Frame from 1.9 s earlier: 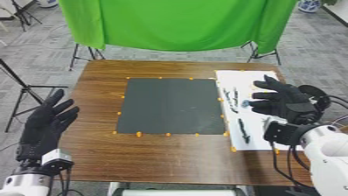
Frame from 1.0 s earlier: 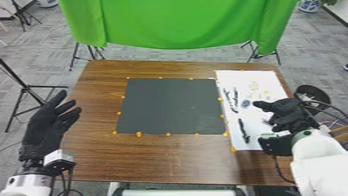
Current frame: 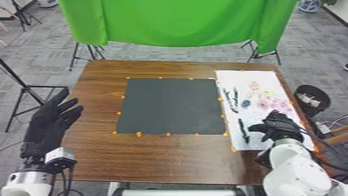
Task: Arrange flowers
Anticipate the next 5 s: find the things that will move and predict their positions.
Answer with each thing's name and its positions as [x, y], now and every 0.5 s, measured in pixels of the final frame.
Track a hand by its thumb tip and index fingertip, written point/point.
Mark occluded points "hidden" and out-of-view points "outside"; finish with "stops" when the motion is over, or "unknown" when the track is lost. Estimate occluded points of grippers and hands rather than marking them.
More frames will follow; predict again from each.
left hand: [66, 91]/[76, 101] [67, 92]/[77, 102] [69, 93]/[78, 103] [70, 94]/[79, 104] [69, 93]/[79, 103] [69, 92]/[79, 102] [68, 92]/[78, 101] [67, 94]/[77, 103] [66, 94]/[76, 103] [62, 93]/[72, 102] [57, 93]/[69, 102]
right hand: [249, 129]/[262, 140] [246, 131]/[258, 142] [243, 133]/[253, 144] [240, 135]/[249, 146] [240, 134]/[247, 144] [239, 132]/[244, 142] [238, 132]/[242, 141] [238, 134]/[243, 144] [237, 136]/[242, 144] [226, 124]/[232, 133] [206, 115]/[213, 125]

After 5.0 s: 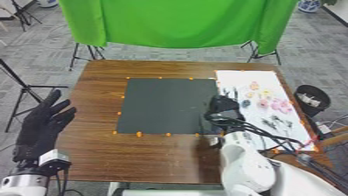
left hand: [57, 93]/[69, 102] [65, 86]/[76, 95] [81, 77]/[90, 87] [82, 71]/[91, 81] [80, 68]/[90, 78] [76, 67]/[87, 77] [62, 75]/[74, 85] [53, 87]/[65, 97] [59, 98]/[69, 108] stops
right hand: [206, 115]/[213, 125] [168, 111]/[176, 121] [150, 114]/[157, 123] [146, 117]/[152, 125] [144, 117]/[150, 125] [141, 117]/[149, 125] [139, 118]/[152, 122] [148, 117]/[167, 121] [184, 107]/[205, 118] [225, 114]/[243, 124] [261, 122]/[274, 131]

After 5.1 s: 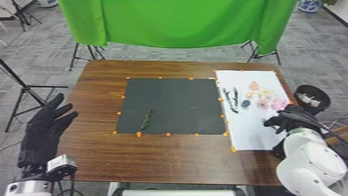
right hand: [264, 124]/[276, 132] [271, 130]/[281, 137] [276, 135]/[284, 139] [274, 128]/[282, 133] [271, 121]/[279, 126] [268, 116]/[277, 121] [265, 126]/[278, 128] [265, 120]/[272, 127] [266, 138]/[281, 137] [273, 140]/[283, 139] [273, 134]/[280, 137]

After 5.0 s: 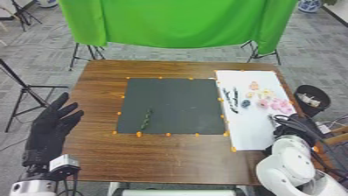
left hand: [66, 96]/[76, 105] [65, 96]/[76, 105] [66, 96]/[76, 106] [69, 96]/[79, 105] [69, 93]/[79, 102] [68, 93]/[78, 103] [67, 94]/[78, 103] [68, 94]/[78, 103] [73, 96]/[83, 106] stops
right hand: [273, 134]/[280, 137] [275, 125]/[281, 130] [265, 130]/[274, 135] [269, 123]/[276, 132] [265, 134]/[276, 137] [270, 133]/[278, 135] [274, 131]/[281, 133] [263, 112]/[274, 123] [270, 120]/[275, 126] [268, 127]/[278, 131] [272, 129]/[280, 133]

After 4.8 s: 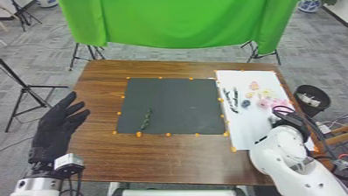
branched green sprig with buds: [281, 126] [278, 126] [277, 126] [277, 126] [278, 126] [278, 125] [277, 119] [268, 107] [244, 101] [206, 103] [181, 109]
left hand: [73, 95]/[83, 104] [73, 96]/[84, 105] [72, 96]/[82, 106] [73, 98]/[82, 107] [74, 98]/[83, 107] [75, 98]/[84, 107] [74, 97]/[84, 106] [73, 96]/[83, 105] [74, 95]/[83, 104] [78, 93]/[87, 102] [83, 91]/[91, 100]
right hand: [272, 129]/[281, 133] [272, 130]/[280, 133] [273, 124]/[279, 129] [269, 123]/[277, 129] [269, 125]/[278, 130] [271, 127]/[279, 130] [272, 124]/[279, 126] [267, 114]/[273, 116] [244, 106]/[250, 109] [208, 106]/[213, 109] [183, 108]/[189, 113]

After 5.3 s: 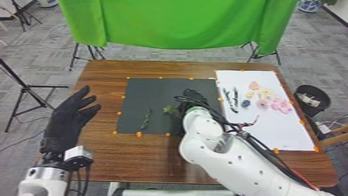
branched green sprig with buds: [177, 114] [169, 118] [168, 119] stops
left hand: [86, 89]/[95, 98] [90, 90]/[98, 100] [89, 92]/[98, 101] [88, 93]/[97, 103] [88, 94]/[97, 104] [89, 96]/[97, 105] [90, 96]/[98, 106] [91, 95]/[99, 104] [93, 94]/[100, 103] stops
right hand: [179, 113]/[184, 118] [172, 116]/[178, 121] [168, 112]/[176, 118] [164, 108]/[173, 116] [172, 104]/[182, 113] [201, 98]/[208, 111] [220, 96]/[226, 108] [225, 99]/[234, 106] [225, 102]/[234, 108] [225, 105]/[233, 110] [226, 106]/[232, 111]

